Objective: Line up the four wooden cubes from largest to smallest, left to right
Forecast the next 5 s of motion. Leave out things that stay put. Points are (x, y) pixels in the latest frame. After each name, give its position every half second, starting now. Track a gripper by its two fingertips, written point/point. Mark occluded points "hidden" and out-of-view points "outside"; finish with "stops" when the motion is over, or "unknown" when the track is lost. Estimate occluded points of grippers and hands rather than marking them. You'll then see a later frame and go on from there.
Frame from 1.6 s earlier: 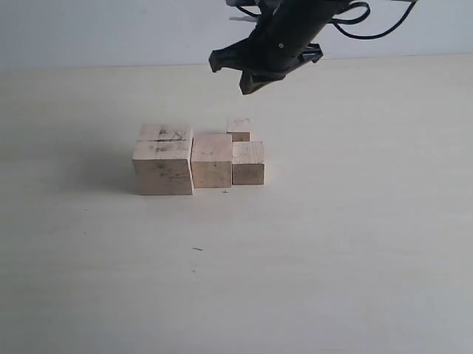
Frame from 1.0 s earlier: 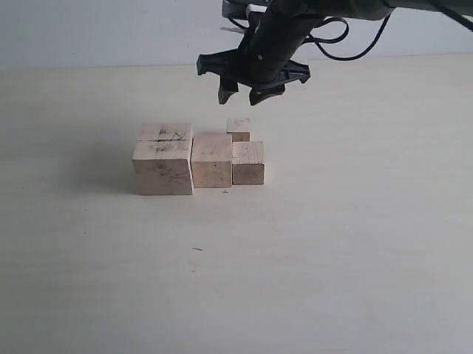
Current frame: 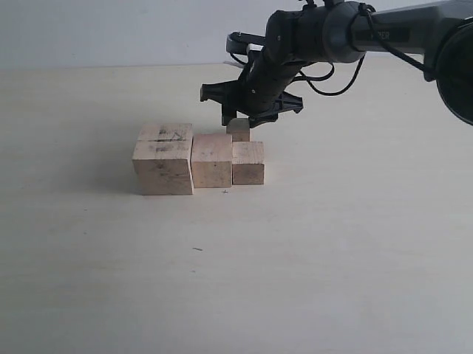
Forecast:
smallest wooden cube: (239, 132) (265, 112) (292, 93) (313, 138) (305, 153) (294, 160) (289, 163) stops
robot's right gripper: (224, 121)/(252, 124) (229, 115)/(256, 117) (274, 81)/(303, 80) (301, 117)/(331, 120) (296, 162)/(300, 138) (283, 165)/(286, 142) (278, 163)/(283, 140) (275, 167)/(284, 139) (296, 140)/(312, 128) (321, 158)/(322, 158) (311, 165)/(311, 165)

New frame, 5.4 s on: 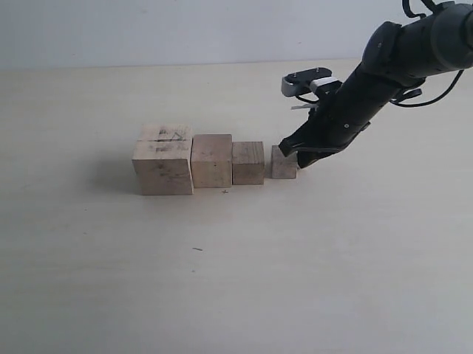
robot's right gripper: (301, 163)/(301, 163) (292, 163)/(292, 162) (290, 163)/(291, 163) (298, 155)/(298, 155) (346, 86)/(347, 86) outside outside outside outside outside outside

